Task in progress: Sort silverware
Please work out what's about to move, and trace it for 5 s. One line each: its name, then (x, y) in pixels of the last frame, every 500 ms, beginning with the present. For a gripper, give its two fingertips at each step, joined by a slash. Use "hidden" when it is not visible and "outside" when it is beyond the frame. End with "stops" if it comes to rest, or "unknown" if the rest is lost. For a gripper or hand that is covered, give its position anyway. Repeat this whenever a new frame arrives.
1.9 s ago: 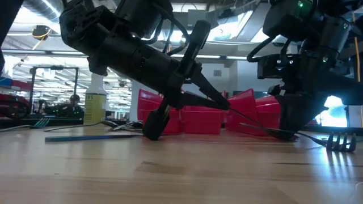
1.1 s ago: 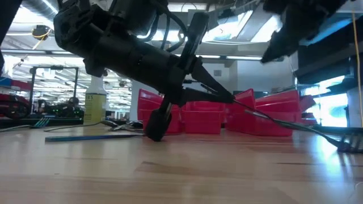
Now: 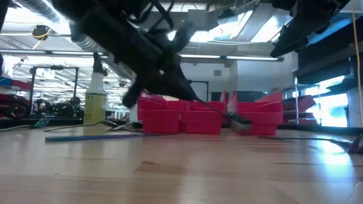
metal spoon: (220, 112) (209, 85) (199, 57) (199, 67) (200, 68) (203, 64) (205, 61) hidden hidden hidden hidden
robot's left gripper: (195, 99)/(195, 99) (181, 67)/(181, 67) (181, 43)/(181, 43) (189, 58)/(189, 57) (187, 63)/(187, 63) (191, 64)/(191, 64) (198, 46)/(198, 46) (212, 88)/(212, 88) (211, 98)/(211, 97) (208, 99)/(209, 99) (209, 99)/(209, 99)
robot's right gripper: (279, 42)/(274, 51) (279, 42)/(274, 51) (298, 32)/(287, 46) (300, 30)/(289, 45) (305, 28)/(293, 43) (304, 27)/(292, 43) (305, 28)/(293, 43) (305, 27)/(293, 43) (305, 27)/(293, 43) (300, 29)/(290, 44) (300, 30)/(290, 45)

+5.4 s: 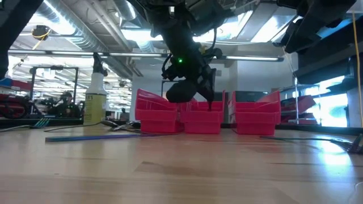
robot's left gripper: (211, 100)/(211, 99) (210, 100)/(210, 100) (209, 100)/(209, 100) (205, 103)/(206, 101) (203, 107)/(207, 101) (202, 111)/(207, 106) (207, 106)/(211, 100) (208, 106)/(212, 100) (210, 99)/(214, 93) (209, 108)/(213, 102) (205, 109)/(209, 103)

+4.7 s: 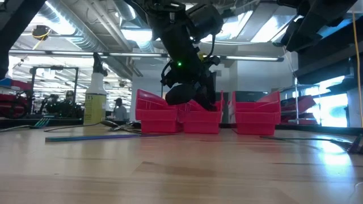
robot's left gripper: (209, 109)/(213, 104) (205, 100)/(210, 94) (220, 51)/(226, 44) outside outside outside outside outside outside outside outside

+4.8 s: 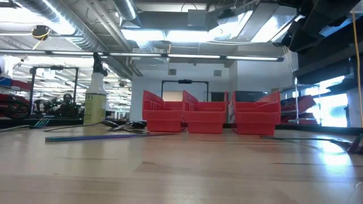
robot's left gripper: outside (151, 25)/(150, 17) (7, 52)/(10, 47) outside outside outside outside outside (47, 37)/(47, 37) outside outside
robot's right gripper: (307, 26)/(295, 43) (289, 29)/(280, 43) (261, 34)/(255, 41) (242, 36)/(236, 41) (228, 37)/(226, 44) (227, 39)/(226, 45) (227, 40)/(226, 46) (227, 40)/(225, 45) outside/(214, 8) outside outside

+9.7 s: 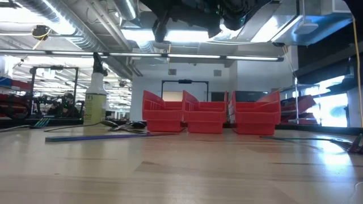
metal table knife: hidden hidden (165, 50) (169, 70) (171, 82) (174, 92) hidden hidden hidden hidden hidden
robot's left gripper: outside outside outside (104, 17)/outside (100, 47)/(89, 32) (101, 47)/(91, 33) (102, 49)/(94, 36) (102, 49)/(94, 37) (102, 49)/(95, 36) (105, 56)/(91, 46) (103, 84)/(89, 77)
robot's right gripper: outside outside (157, 29)/(157, 29) (169, 59)/(169, 59) (171, 76)/(171, 76) (175, 86)/(175, 86) (171, 99)/(171, 99) (168, 104)/(171, 105) (164, 81)/(169, 83) (142, 46)/(143, 50) (128, 78)/(127, 81)

